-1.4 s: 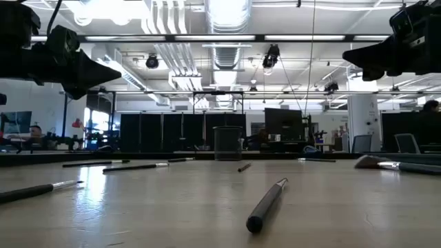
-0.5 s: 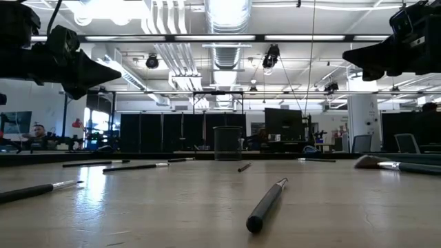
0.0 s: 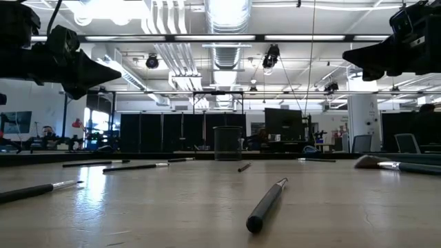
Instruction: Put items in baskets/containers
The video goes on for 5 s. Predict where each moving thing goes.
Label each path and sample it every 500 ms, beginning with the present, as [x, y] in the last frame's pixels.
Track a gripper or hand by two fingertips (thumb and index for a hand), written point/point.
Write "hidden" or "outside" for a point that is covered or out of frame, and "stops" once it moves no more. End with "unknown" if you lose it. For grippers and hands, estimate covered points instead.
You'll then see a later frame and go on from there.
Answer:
thin black makeup brush: [317, 160] [317, 160] [317, 160] [317, 160] [317, 160] [317, 160] [317, 160] [317, 160] [316, 160] [319, 160] [310, 149]
robot's right gripper: [344, 56]/[344, 56] [343, 56]/[343, 56] [344, 44]/[344, 44] [343, 29]/[343, 29] [310, 64]/[310, 64] [290, 98]/[290, 98] [293, 139]/[294, 139] [294, 149]/[299, 149] [298, 159]/[301, 159] [300, 162]/[302, 162] [292, 146]/[292, 146]

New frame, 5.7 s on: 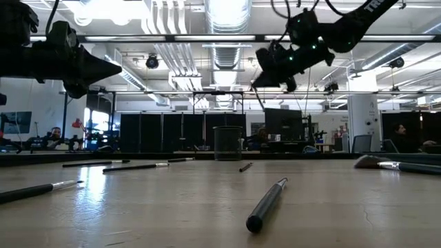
thin black makeup brush: [259, 101] [232, 93] [229, 107] [229, 115] [229, 116] [229, 118] [227, 129] [225, 134] [226, 139] stops
hand on the right: outside outside outside outside outside outside [335, 17]/[343, 0] [329, 27]/[339, 2] outside outside outside
robot's right gripper: [251, 84]/[251, 84] [227, 70]/[228, 70] [230, 87]/[230, 87] [230, 94]/[230, 94] [230, 95]/[230, 95] [231, 99]/[231, 99] [225, 107]/[225, 107] [224, 109]/[225, 109] [223, 109]/[224, 110] [231, 94]/[231, 94] [263, 82]/[263, 82]

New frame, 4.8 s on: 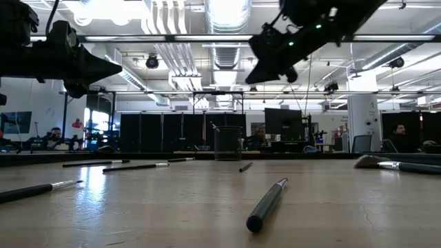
large fluffy powder brush: [400, 166] [400, 166] [400, 166] [401, 166] [401, 166] [402, 166] [342, 138] [283, 101] [266, 93] [249, 85] [232, 76]
robot's left gripper: [121, 76]/[121, 76] [121, 72]/[121, 72] [122, 72]/[122, 72] [122, 72]/[122, 72] [123, 74]/[123, 74] [126, 81]/[126, 80] [136, 76]/[136, 70] [153, 58]/[151, 50] [206, 50]/[207, 41] [212, 58]/[214, 49] [210, 57]/[212, 51]
robot's right gripper: [247, 82]/[247, 82] [296, 92]/[296, 92] [361, 107]/[361, 107] [416, 143]/[429, 142] [387, 163]/[407, 165] [394, 172]/[400, 172] [329, 137]/[332, 138] [272, 95]/[274, 97] [238, 78]/[240, 79] [234, 73]/[236, 74] [231, 71]/[232, 71]

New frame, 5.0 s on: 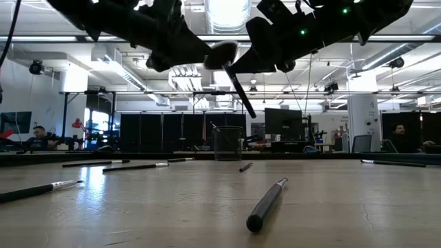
large fluffy powder brush: [232, 76] [230, 75] [221, 116] [216, 166] [216, 166] [214, 165] [200, 165] [184, 160] [193, 136] [214, 85] [220, 80]
robot's left gripper: [210, 57]/[212, 51] [217, 53]/[216, 49] [218, 52]/[218, 52] [201, 77]/[202, 72] [205, 135]/[211, 131] [218, 160]/[225, 160] [201, 181]/[206, 182] [195, 155]/[196, 155] [199, 126]/[199, 126] [218, 67]/[218, 67] [221, 68]/[221, 68]
robot's right gripper: [231, 71]/[232, 71] [229, 69]/[229, 69] [228, 68]/[229, 69] [230, 72]/[231, 73] [260, 107]/[260, 107] [290, 91]/[290, 91] [294, 88]/[294, 88] stops

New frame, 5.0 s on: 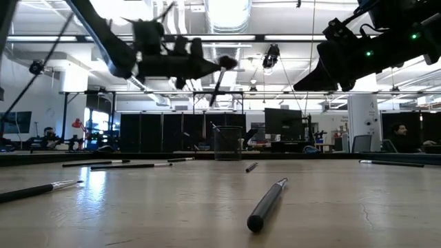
large fluffy powder brush: [220, 80] [234, 112] [233, 125] [233, 130] [233, 133] [233, 135] stops
black eyeshadow brush: [96, 163] [96, 163] [96, 163] [96, 163] [96, 163] [96, 163] [96, 163] [96, 163] [96, 163] [105, 153] [148, 117]
robot's left gripper: [221, 68]/[221, 68] [233, 100]/[233, 100] [233, 112]/[233, 112] [232, 115]/[233, 114] [229, 106]/[230, 105] [213, 90]/[214, 90] [179, 110]/[179, 110] [123, 134]/[125, 134] [123, 155]/[128, 155] [123, 158]/[123, 158] [164, 94]/[164, 94]
robot's right gripper: [294, 89]/[294, 89] [294, 89]/[294, 89] [294, 90]/[294, 90] [294, 90]/[294, 90] [294, 90]/[294, 90] [296, 99]/[296, 99] [297, 90]/[297, 90] stops

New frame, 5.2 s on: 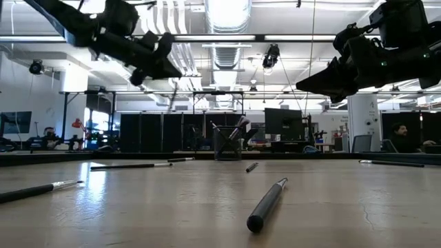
black eyeshadow brush: [173, 96] [196, 100] [219, 103] [232, 106] [230, 109] [226, 126] [228, 137] stops
robot's left gripper: [182, 73]/[182, 73] [224, 77]/[224, 77] [235, 76]/[235, 76] [231, 85]/[231, 85] [231, 79]/[231, 79] [229, 103]/[229, 103] [222, 95]/[224, 93] [194, 88]/[196, 87] [112, 106]/[112, 106] outside outside
robot's right gripper: [295, 88]/[295, 88] [295, 88]/[295, 88] [295, 88]/[295, 88] [295, 88]/[295, 88] [296, 88]/[296, 88] [296, 89]/[296, 89] [296, 88]/[296, 88] [296, 89]/[296, 89] [291, 79]/[291, 79] [290, 76]/[290, 76] [290, 75]/[290, 75]

